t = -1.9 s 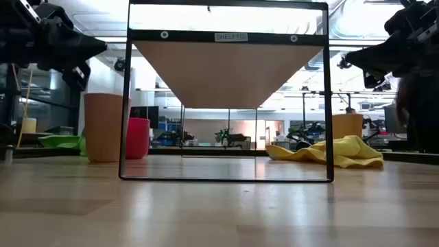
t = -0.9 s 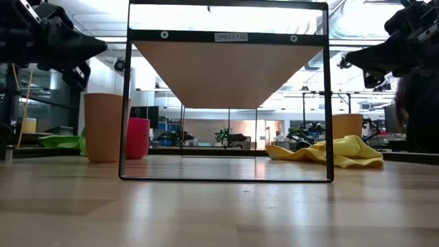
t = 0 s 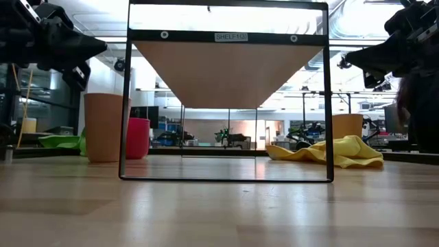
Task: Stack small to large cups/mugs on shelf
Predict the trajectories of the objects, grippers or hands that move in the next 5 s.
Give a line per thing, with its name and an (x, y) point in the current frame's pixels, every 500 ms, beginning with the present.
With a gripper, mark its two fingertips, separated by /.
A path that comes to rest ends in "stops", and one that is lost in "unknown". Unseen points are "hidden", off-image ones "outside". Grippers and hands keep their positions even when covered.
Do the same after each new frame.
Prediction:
robot's right gripper: (344, 61)/(344, 61) (344, 61)/(344, 61) (344, 60)/(344, 60) (344, 60)/(344, 60) (351, 8)/(351, 8) outside (329, 48)/(338, 53) (342, 100)/(360, 101) (355, 111)/(372, 110) (355, 124)/(371, 122) (366, 120)/(367, 119)

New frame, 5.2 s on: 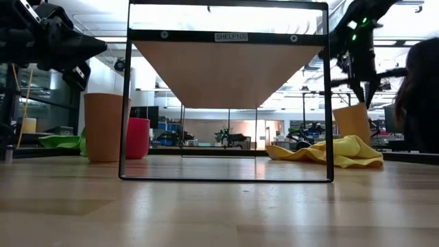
robot's right gripper: (364, 110)/(365, 110) (336, 73)/(336, 73) (273, 34)/(273, 34) (263, 57)/(263, 57) (261, 60)/(261, 60) (255, 65)/(255, 65) (252, 59)/(252, 59) (260, 60)/(260, 60) (262, 62)/(262, 62) (257, 61)/(262, 62) (251, 59)/(258, 61)

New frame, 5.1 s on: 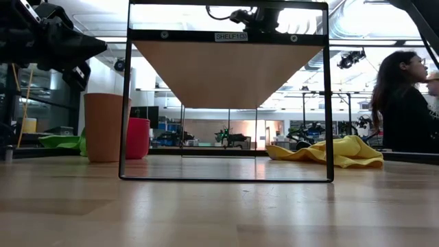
tall terracotta cup: (107, 128) (107, 128) (107, 128) (107, 128) (107, 128) (107, 128) (107, 128) (107, 128) (107, 128) (104, 120) (99, 111)
robot's left gripper: (105, 46)/(104, 45) (105, 46)/(104, 45) (105, 46)/(104, 45) (105, 46)/(104, 45) (105, 46)/(104, 45) (106, 40)/(106, 39) (114, 40)/(115, 29) (82, 89)/(100, 85) (90, 105)/(108, 102) (91, 113)/(101, 112) (92, 111)/(92, 111)
robot's right gripper: (252, 59)/(258, 62) (254, 55)/(260, 58) (280, 30)/(284, 33) (321, 42)/(322, 44) (300, 25)/(300, 25) (301, 12)/(301, 12) (300, 14)/(300, 14) (300, 15)/(300, 15) (301, 25)/(301, 25) stops

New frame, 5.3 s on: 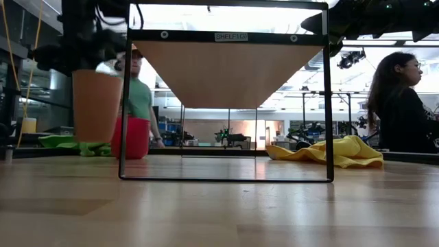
tall terracotta cup: (97, 106) (134, 15) hidden hidden hidden (188, 21) (193, 43) hidden hidden hidden hidden
robot's left gripper: (85, 92)/(86, 92) (123, 19)/(123, 19) outside outside outside (171, 20)/(171, 20) (186, 45)/(186, 45) (185, 62)/(185, 62) (189, 62)/(191, 62) (188, 63)/(197, 59) (194, 39)/(203, 33)
robot's right gripper: (301, 25)/(301, 25) (301, 25)/(301, 25) (301, 22)/(301, 22) (301, 15)/(301, 15) (301, 15)/(301, 15) (301, 17)/(301, 17) (301, 21)/(301, 21) stops

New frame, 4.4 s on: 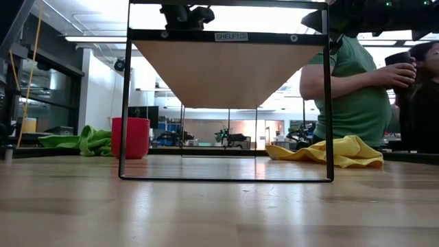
robot's left gripper: (188, 63)/(195, 60) (193, 46)/(203, 40) outside outside outside outside stops
robot's right gripper: (301, 21)/(301, 21) (301, 21)/(301, 21) (301, 20)/(301, 20) (301, 14)/(301, 14) (301, 1)/(301, 1) outside outside (302, 10)/(302, 10) outside outside outside

